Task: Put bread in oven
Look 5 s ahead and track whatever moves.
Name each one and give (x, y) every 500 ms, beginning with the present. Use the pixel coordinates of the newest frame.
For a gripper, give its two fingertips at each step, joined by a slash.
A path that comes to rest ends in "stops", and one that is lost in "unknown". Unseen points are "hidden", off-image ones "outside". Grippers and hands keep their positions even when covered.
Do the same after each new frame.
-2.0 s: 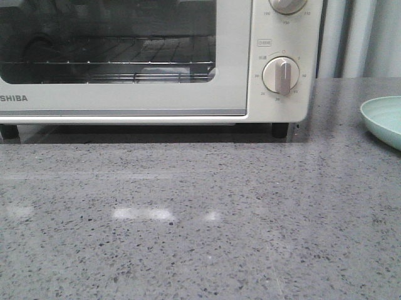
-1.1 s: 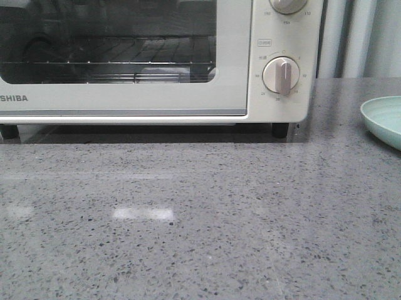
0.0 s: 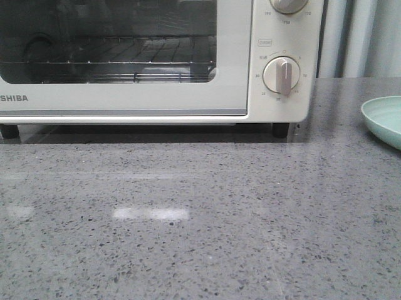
white oven door with glass window: (122, 55) (122, 55) (122, 55) (122, 55) (122, 55) (124, 57) (130, 63) (131, 91) (129, 133) (128, 166) (128, 166)

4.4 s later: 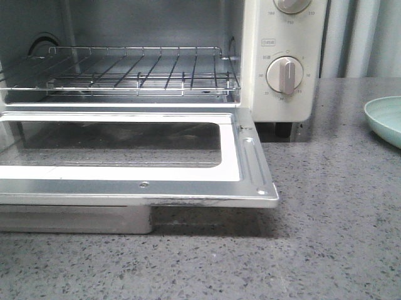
golden croissant: hidden hidden hidden (389, 90) (336, 64) (283, 39) (206, 26) (154, 28) (143, 41) (142, 52) (142, 54)
right gripper: outside outside outside outside outside outside (173, 2)/(177, 1) (159, 10)/(164, 6) (148, 31)/(154, 21) (131, 42)/(153, 13) outside

